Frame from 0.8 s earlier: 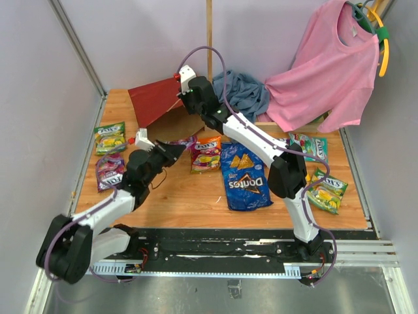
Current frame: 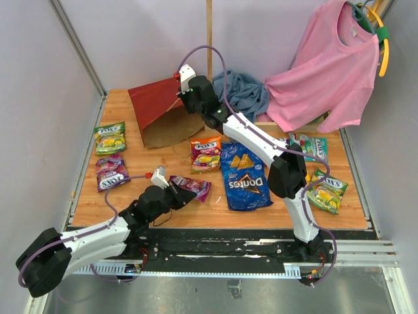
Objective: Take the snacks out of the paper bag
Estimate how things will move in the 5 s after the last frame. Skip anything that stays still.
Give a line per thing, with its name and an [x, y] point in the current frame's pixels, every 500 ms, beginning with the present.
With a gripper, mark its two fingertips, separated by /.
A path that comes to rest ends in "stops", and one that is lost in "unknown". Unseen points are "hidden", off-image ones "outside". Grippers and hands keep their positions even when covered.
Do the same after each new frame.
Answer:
purple Fox's candy packet: [190, 188] [196, 185] [200, 186] stops
robot's left gripper: [196, 193]/[196, 193] [202, 201]/[208, 198] [200, 162]/[217, 163] [176, 164]/[189, 162] [171, 163]/[184, 162] [170, 154]/[182, 152] [176, 152]/[182, 151] [179, 147]/[179, 147] [175, 157]/[188, 153] [183, 160]/[193, 154] [185, 164]/[191, 156]
robot's right gripper: [186, 100]/[186, 99] [185, 100]/[185, 100] [184, 101]/[185, 101] [186, 107]/[186, 107] stops

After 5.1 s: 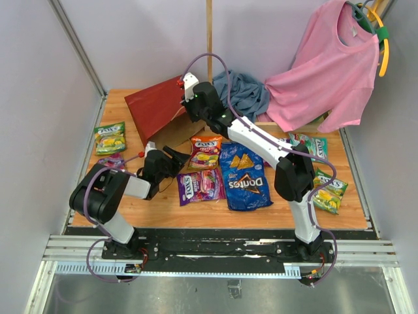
red paper bag: [163, 113] [163, 113] [163, 113] [163, 113] [161, 106] [161, 100] [155, 86] [153, 86] stops
robot's left gripper: [184, 164]/[189, 155] [188, 161]/[189, 153] [186, 157]/[187, 151] [186, 153]/[186, 153] [182, 139]/[183, 139] [171, 124]/[172, 124] [161, 104]/[161, 104] [153, 101]/[153, 100] [145, 92]/[156, 83] [131, 88]/[150, 79] [127, 122]/[148, 116]
robot's right gripper: [187, 109]/[187, 109] [188, 110]/[188, 110] [188, 110]/[188, 110] [188, 110]/[188, 110] [182, 114]/[194, 106] [193, 115]/[213, 101] [205, 117]/[227, 103] [207, 116]/[228, 103] [206, 116]/[228, 103] [219, 122]/[240, 110] [243, 115]/[266, 111]

